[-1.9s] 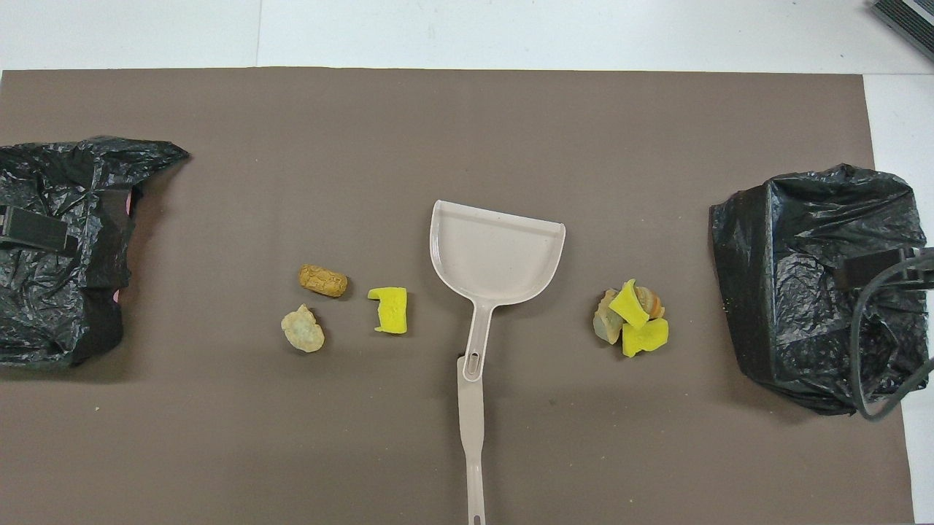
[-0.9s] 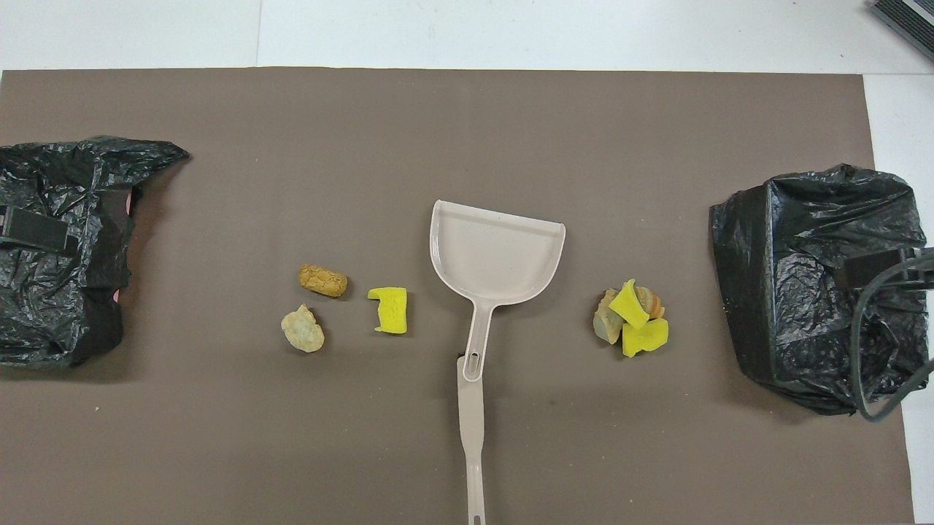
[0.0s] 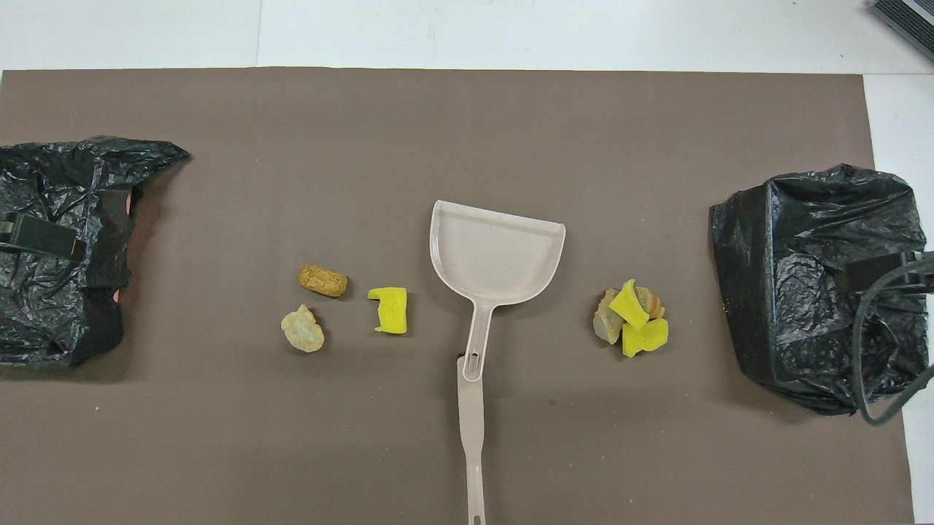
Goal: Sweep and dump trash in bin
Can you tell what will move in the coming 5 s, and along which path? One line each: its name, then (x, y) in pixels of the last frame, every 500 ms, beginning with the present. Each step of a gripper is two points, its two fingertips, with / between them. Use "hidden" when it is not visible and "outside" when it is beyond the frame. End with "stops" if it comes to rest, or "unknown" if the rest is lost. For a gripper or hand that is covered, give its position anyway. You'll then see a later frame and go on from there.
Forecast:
beige hand brush: (471, 437) (471, 437) (471, 437) (471, 437) (471, 437) (471, 437) (471, 437) (471, 437) (467, 436) (441, 428) (384, 406)
robot's left gripper: (74, 250)/outside (91, 267)/(18, 238) (125, 291)/(78, 233) (221, 304)/(196, 239) (323, 347)/(300, 287) (415, 403)/(371, 360) (488, 463)/(433, 446) (501, 480)/(449, 468) (481, 469)/(466, 467) (437, 469)/(421, 464) (388, 441)/(372, 437)
robot's right gripper: (929, 280)/(843, 282) (929, 281)/(843, 282) (926, 278)/(841, 278) (919, 268)/(832, 270) (916, 265)/(830, 267) stops

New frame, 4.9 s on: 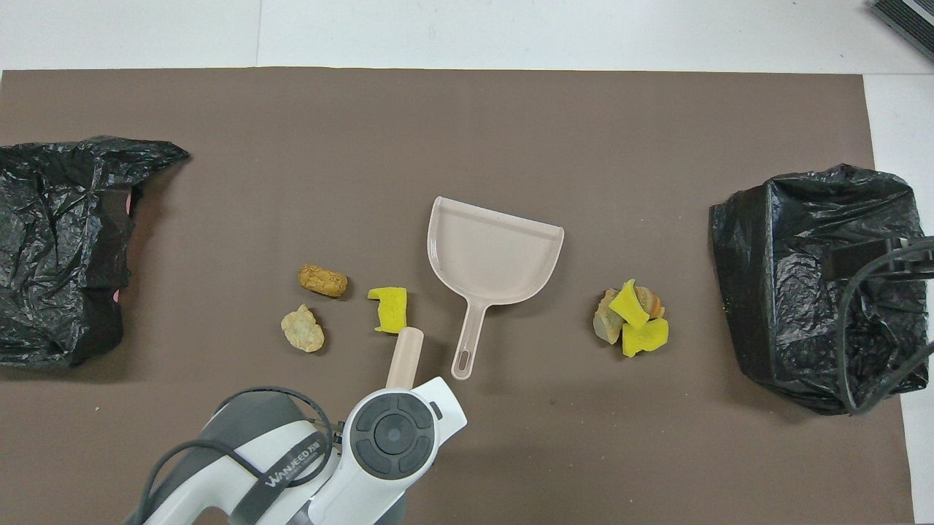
beige dustpan: (492, 262) (492, 262) (492, 262) (492, 262) (491, 262) (490, 253) (496, 272) (485, 304) (454, 326) stops
beige hand brush: (394, 413) (319, 357) (251, 316) (211, 299) (199, 295) (197, 295) (197, 295) (198, 297) (201, 302) (228, 308) (276, 321)
brown nugget: (323, 280) (323, 280) (323, 280) (323, 280) (323, 280) (323, 280) (323, 280) (323, 280) (323, 280) (323, 280) (342, 283)
robot's left gripper: (393, 445)/(377, 441) (329, 381)/(312, 381) (262, 341)/(244, 344) (219, 326)/(202, 327) (208, 323)/(190, 325) (208, 322)/(191, 324) (209, 323)/(191, 324) (209, 323)/(192, 325) (211, 328)/(194, 330) (221, 335)/(205, 337) (278, 345)/(262, 345)
robot's right gripper: (915, 266)/(828, 268) (731, 251)/(660, 244) (548, 292)/(487, 281) (504, 328)/(449, 318) (493, 337)/(456, 330) (485, 328)/(467, 327) (569, 342)/(551, 352) (586, 340)/(578, 358) (535, 343)/(529, 360) stops

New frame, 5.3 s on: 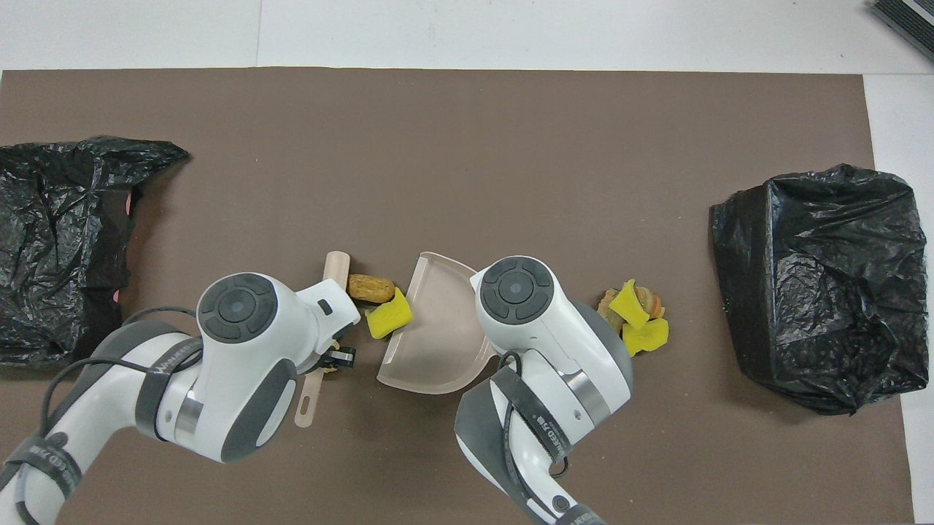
beige dustpan: (448, 328) (448, 328) (448, 328) (448, 328) (446, 326) (445, 325) (445, 325) (445, 325) (468, 299) (582, 270) (729, 266)
beige hand brush: (323, 334) (406, 362) (338, 330) (280, 374) (283, 409) (326, 402) (375, 389) (371, 369) (311, 334) (298, 328) (298, 328)
brown nugget: (371, 287) (454, 299) (454, 302) (454, 302) (453, 298) (452, 298) (452, 298) (456, 295) (489, 269) (602, 241) (746, 237)
yellow sponge piece: (388, 314) (451, 359) (450, 359) (450, 359) (447, 356) (450, 357) (455, 359) (453, 356) (473, 330) (577, 303) (723, 303)
pale bread piece: (323, 351) hidden (318, 357) (318, 357) (318, 357) (365, 345) (421, 330) (428, 321) (455, 289) (558, 258) (701, 258)
robot's left gripper: (327, 358)/(312, 356) (410, 386)/(395, 383) (354, 349)/(338, 351) (290, 385)/(274, 393) (299, 426)/(284, 437) (348, 416)/(333, 423) (376, 413)/(361, 408) (381, 396)/(366, 393) (313, 359)/(297, 358) (304, 355)/(288, 354) (302, 354)/(286, 353)
robot's right gripper: (527, 345)/(522, 362) (527, 345)/(522, 362) (527, 345)/(522, 362) (527, 345)/(522, 362) (525, 343)/(520, 360) (525, 343)/(520, 360) (525, 343)/(520, 361) (525, 343)/(520, 361) (544, 330)/(536, 347) (661, 314)/(651, 332) (836, 311)/(827, 330)

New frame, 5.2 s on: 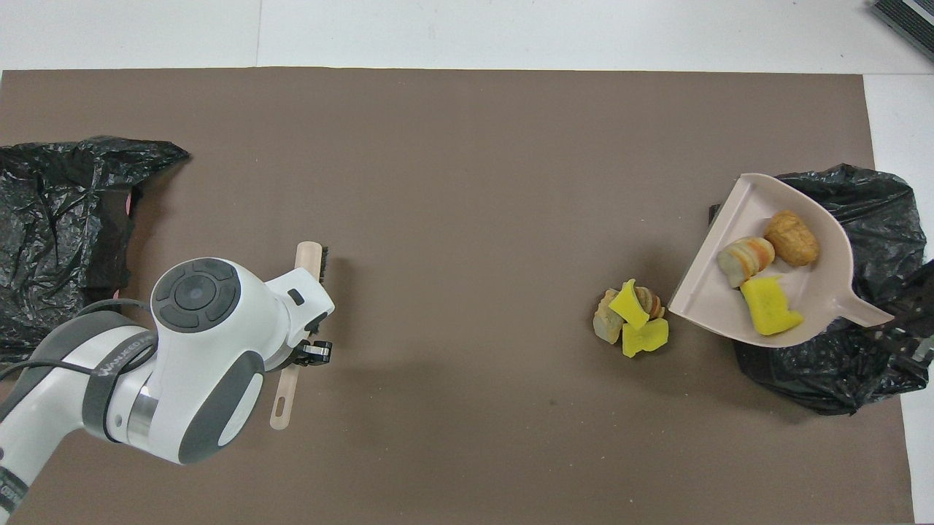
beige dustpan: (775, 267) (873, 287) (917, 295) (917, 304) (916, 306) (905, 298) (908, 289) (933, 284) (858, 271) (735, 244) (581, 200)
beige hand brush: (298, 328) (331, 369) (396, 424) (410, 432) (413, 434) (422, 435) stops
brown nugget: (791, 238) (897, 255) (920, 258) (849, 281) (807, 301) (815, 317) (824, 324) (826, 325) hidden hidden hidden
yellow sponge piece: (769, 305) (881, 326) (915, 330) (916, 333) (916, 332) (878, 321) (849, 315) (852, 316) hidden hidden hidden
pale bread piece: (746, 260) (850, 281) (880, 290) (828, 323) (800, 343) (802, 346) (801, 346) (801, 346) (801, 346) (801, 346) hidden
robot's left gripper: (304, 356)/(287, 354) (331, 392)/(315, 389) (402, 457)/(386, 455) (417, 463)/(401, 462) (417, 468)/(402, 467) (435, 457)/(379, 456) (389, 377)/(332, 376) (282, 283)/(224, 280) (163, 253)/(99, 247) (67, 245)/outside (63, 254)/outside
robot's right gripper: (876, 311)/(868, 331) outside outside outside outside outside outside outside outside (839, 314)/(818, 334) (611, 296)/(589, 301)

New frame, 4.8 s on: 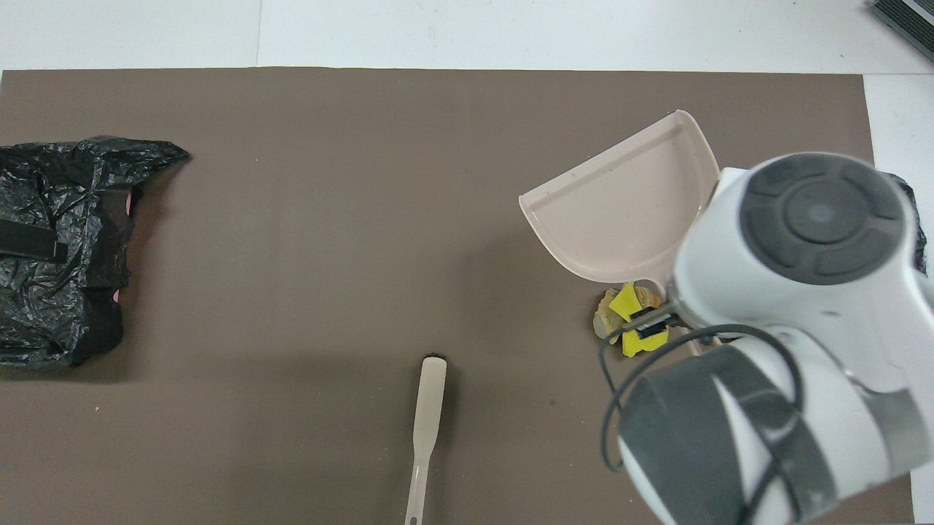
beige dustpan: (636, 213) (504, 182) (442, 188) (429, 191) stops
beige hand brush: (426, 435) (426, 435) (426, 435) (426, 435) (426, 435) (426, 435) (426, 435) (426, 435) (427, 435) (449, 429) (572, 386)
robot's right gripper: (690, 304)/(666, 314) (532, 266)/(511, 267) (445, 266)/(426, 266) (433, 266)/(415, 265) (442, 256)/(388, 249) (444, 384)/(378, 384) (445, 478)/(385, 476) (455, 493)/(399, 491) (439, 498)/(413, 497) (448, 488)/(433, 488) (591, 453)/(573, 455)

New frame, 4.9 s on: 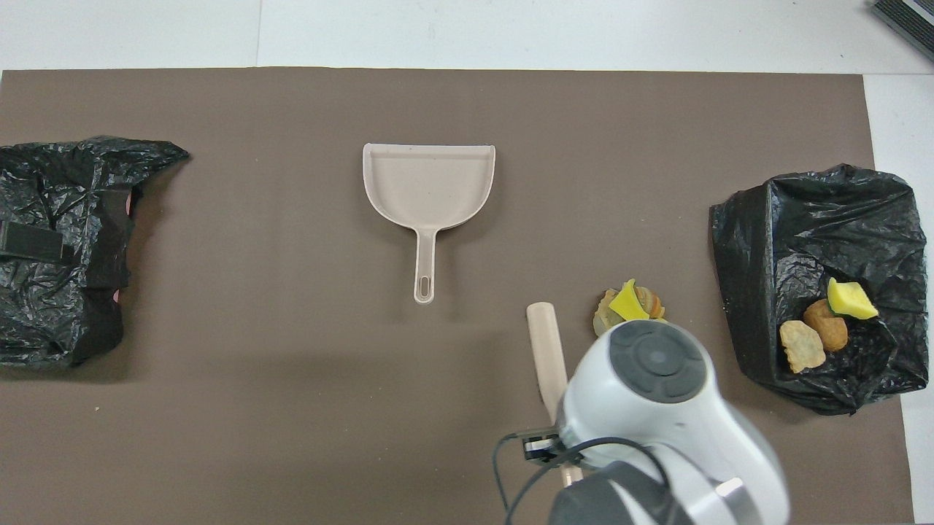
beige dustpan: (428, 194) (428, 194) (428, 194) (428, 194) (428, 194) (428, 194) (432, 193) (405, 165) (373, 188) (376, 279) (419, 324)
beige hand brush: (555, 392) (687, 340) (678, 343) (668, 346) (642, 350) (642, 350) (642, 350) (642, 350) (642, 350) (642, 350) (608, 351)
yellow sponge piece: (629, 305) (629, 305) (621, 305) (613, 305) (590, 306) (590, 306) (590, 306) (590, 306) (590, 306) (590, 306) (561, 306)
yellow sponge piece: (645, 337) (645, 337) (637, 337) (629, 337) (603, 340) (603, 340) (603, 340) (603, 340) (603, 340) (603, 340) (573, 340)
pale bread piece: (607, 319) (607, 319) (601, 319) (594, 318) (572, 316) (572, 316) (572, 316) (572, 316) (572, 316) (572, 316) (544, 316)
orange striped bread piece: (647, 303) (647, 303) (638, 303) (629, 302) (607, 302) (607, 302) (607, 302) (607, 302) (607, 302) (607, 302) (579, 302)
robot's left gripper: (63, 254)/outside (95, 256)/(12, 252) (263, 262)/(188, 253) (378, 248)/(314, 242) (435, 249)/(378, 244) (448, 262)/(398, 259) (434, 269)/(416, 267) (377, 243)/(360, 236) (290, 245)/(279, 229) (263, 304)/(260, 285) (330, 353)/(328, 334)
robot's right gripper: (566, 460)/(548, 462) (713, 399)/(695, 402) (729, 379)/(712, 382) (688, 392)/(672, 394) (659, 400)/(644, 401) (659, 399)/(644, 401) (659, 399)/(644, 401) (659, 399)/(644, 400) (659, 399)/(644, 400) (659, 398)/(643, 399) (620, 399)/(605, 400)

